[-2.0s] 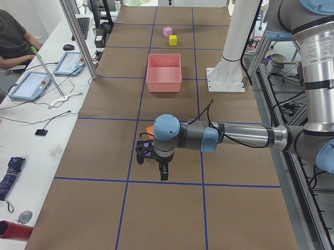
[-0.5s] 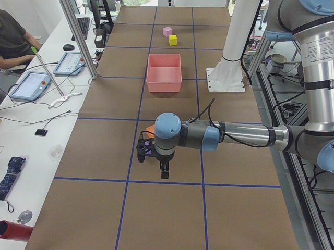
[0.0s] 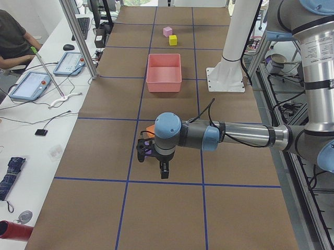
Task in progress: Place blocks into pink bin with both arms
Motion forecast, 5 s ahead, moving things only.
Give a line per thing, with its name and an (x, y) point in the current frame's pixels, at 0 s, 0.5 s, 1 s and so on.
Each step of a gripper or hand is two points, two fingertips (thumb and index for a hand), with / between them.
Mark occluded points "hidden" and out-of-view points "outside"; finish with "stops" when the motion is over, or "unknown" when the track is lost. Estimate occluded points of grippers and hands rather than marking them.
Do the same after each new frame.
hand on the left: (31, 56)/(34, 58) (31, 56)/(34, 58) (31, 56)/(34, 58) (31, 56)/(34, 58) (31, 56)/(34, 58) (31, 56)/(34, 58) (31, 56)/(34, 58) (31, 56)/(34, 57) (18, 57)/(22, 60) (6, 58)/(12, 63) (7, 59)/(12, 63)
robot's left gripper: (163, 175)/(162, 156) (163, 175)/(162, 156) (163, 175)/(162, 156) (163, 173)/(162, 154) (163, 172)/(162, 153) (163, 172)/(162, 153) (162, 171)/(162, 152) (160, 169)/(161, 150) (159, 165)/(160, 146) stops
robot's right gripper: (168, 5)/(167, 1) (168, 6)/(167, 2) (168, 7)/(167, 3) (168, 8)/(167, 4) (165, 13)/(167, 9) (163, 20)/(168, 16) (163, 24)/(169, 21) (163, 26)/(170, 23) (162, 28)/(169, 25) stops

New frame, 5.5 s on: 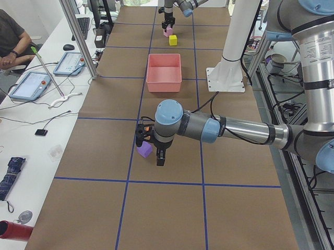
pink block: (168, 32) (164, 30) (157, 40) (160, 49) (165, 59) (170, 68) stops
orange block: (153, 132) (153, 132) (153, 132) (153, 132) (153, 132) (153, 132) (153, 132) (153, 132) (153, 128) (154, 123) (154, 107)
robot's left gripper: (159, 163)/(160, 144) (159, 163)/(160, 145) (160, 164)/(161, 145) (160, 164)/(161, 145) (157, 153)/(156, 136) (154, 139)/(152, 124) (155, 131)/(151, 119) (157, 135)/(152, 124) (156, 136)/(151, 125) (155, 134)/(152, 127) (155, 107)/(151, 101)
robot's right gripper: (164, 31)/(170, 28) (161, 29)/(165, 27) (152, 38)/(157, 36) (157, 50)/(162, 49) (161, 59)/(166, 56) (161, 60)/(168, 55) (156, 47)/(163, 44) (153, 40)/(160, 36) (153, 39)/(160, 35) (153, 38)/(160, 35) (156, 35)/(161, 30)

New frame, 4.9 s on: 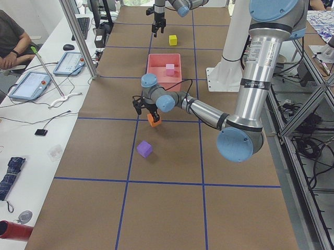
yellow block: (173, 40) (173, 40) (173, 40) (173, 40) (173, 40) (173, 40) (173, 40) (173, 40) (170, 39) (165, 37) (160, 36)
orange block: (154, 119) (155, 78) (159, 75) (163, 75) (167, 75) (169, 77) (169, 77) (169, 77) (169, 77) hidden hidden
robot's left gripper: (156, 118)/(152, 112) (155, 81)/(151, 76) (164, 73)/(160, 68) (168, 75)/(164, 71) (169, 76)/(165, 71) (168, 75)/(162, 68) (167, 75)/(161, 67) (165, 73)/(159, 65) (160, 74)/(154, 65) (161, 92)/(158, 82) (160, 109)/(160, 98)
robot's right gripper: (155, 36)/(161, 32) (159, 31)/(163, 26) (164, 30)/(166, 25) (166, 30)/(167, 25) (170, 34)/(170, 29) (172, 36)/(171, 31) (172, 38)/(171, 32) (173, 39)/(171, 34) (173, 40)/(171, 36) (170, 36)/(170, 33) (160, 34)/(160, 32)

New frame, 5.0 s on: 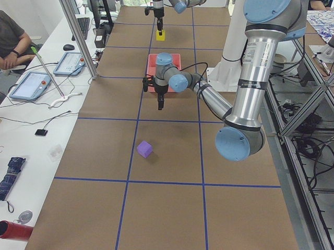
yellow block: (160, 35) (158, 53) (157, 61) (157, 64) (157, 67) stops
purple block: (145, 149) (145, 149) (145, 149) (145, 149) (145, 149) (145, 149) (145, 149) (145, 149) (143, 134) (141, 100) (142, 76)
robot's left gripper: (160, 109)/(160, 98) (155, 124)/(156, 112) (152, 131)/(152, 119) (151, 136)/(151, 124) (147, 145)/(145, 133) (145, 151)/(138, 139) (145, 153)/(138, 143) (145, 155)/(137, 145) (143, 152)/(138, 146) (141, 117)/(136, 112) (143, 76)/(138, 72)
robot's right gripper: (160, 34)/(160, 32) (158, 51)/(160, 48) (156, 62)/(158, 59) (157, 63)/(158, 60) (156, 62)/(159, 57) (156, 56)/(159, 51) (156, 54)/(159, 50) (156, 54)/(159, 50) (156, 51)/(159, 46) (153, 40)/(157, 36) (151, 32)/(154, 28)

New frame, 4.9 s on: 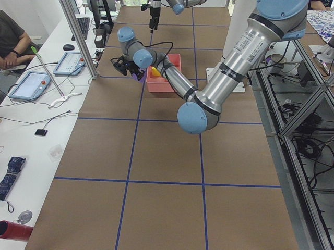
purple block: (139, 76) (151, 75) (161, 75) (159, 82) stops
robot's left gripper: (139, 84)/(133, 80) (156, 71)/(152, 68) (161, 78)/(157, 75) (162, 78)/(154, 71) (164, 85)/(158, 76) (161, 114)/(162, 102) (148, 154)/(154, 139) (146, 170)/(152, 153) (146, 174)/(150, 156) stops
robot's right gripper: (151, 33)/(155, 30) (151, 29)/(154, 25) (152, 29)/(155, 25) (152, 28)/(155, 24) (154, 23)/(157, 18) (161, 13)/(162, 9) (163, 9)/(163, 5) (161, 6)/(160, 2) (161, 4)/outside stops

